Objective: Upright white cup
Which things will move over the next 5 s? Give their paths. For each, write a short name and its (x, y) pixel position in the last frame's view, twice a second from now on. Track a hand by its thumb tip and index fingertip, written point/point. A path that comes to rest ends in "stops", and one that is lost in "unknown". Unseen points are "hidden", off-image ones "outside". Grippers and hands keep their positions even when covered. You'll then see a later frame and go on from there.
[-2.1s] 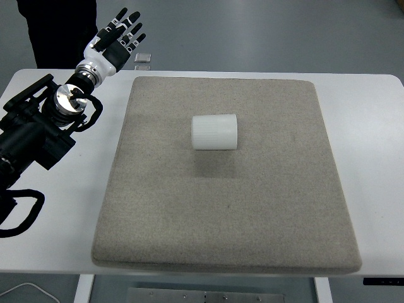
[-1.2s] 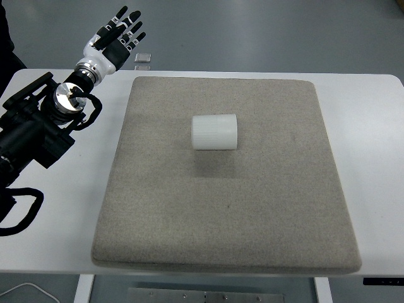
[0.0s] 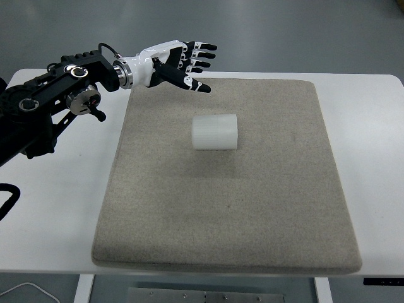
white cup: (215, 132) (215, 132) (215, 132) (215, 132) (215, 132) (215, 132) (215, 132) (216, 125) (212, 102) (199, 76) (183, 65)
black and white robot hand: (210, 90)/(217, 47) (205, 126)/(228, 85) (223, 139)/(245, 100) (221, 139)/(242, 99) (220, 147)/(243, 108) (219, 149)/(242, 112) (221, 151)/(242, 118) (225, 143)/(244, 112) (223, 115)/(238, 83) (209, 85)/(221, 49) (188, 72)/(198, 32)

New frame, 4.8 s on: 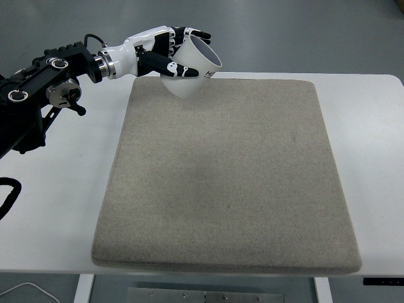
white cup: (190, 66) (173, 65) (152, 87) (153, 92) (158, 102) (159, 103) (163, 104) (166, 105) (159, 110) stops
black and white robot hand: (198, 74)/(210, 36) (175, 71)/(183, 28) (155, 91)/(157, 53) (157, 97)/(159, 59) (162, 106)/(164, 70) (165, 108)/(165, 72) (170, 109)/(168, 74) (174, 111)/(169, 71) (172, 111)/(164, 66) (174, 94)/(164, 47) (145, 37)/(124, 0)

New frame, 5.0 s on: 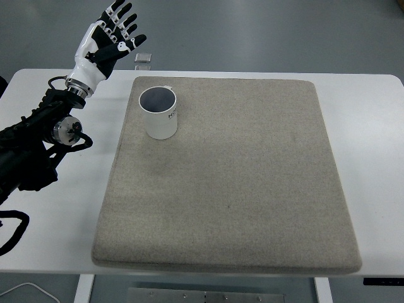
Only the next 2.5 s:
black and white robot hand: (145, 37)/(124, 0) (136, 26)/(110, 0) (135, 31)/(118, 24) (137, 26)/(126, 31) (141, 31)/(129, 35) (143, 34)/(131, 37)

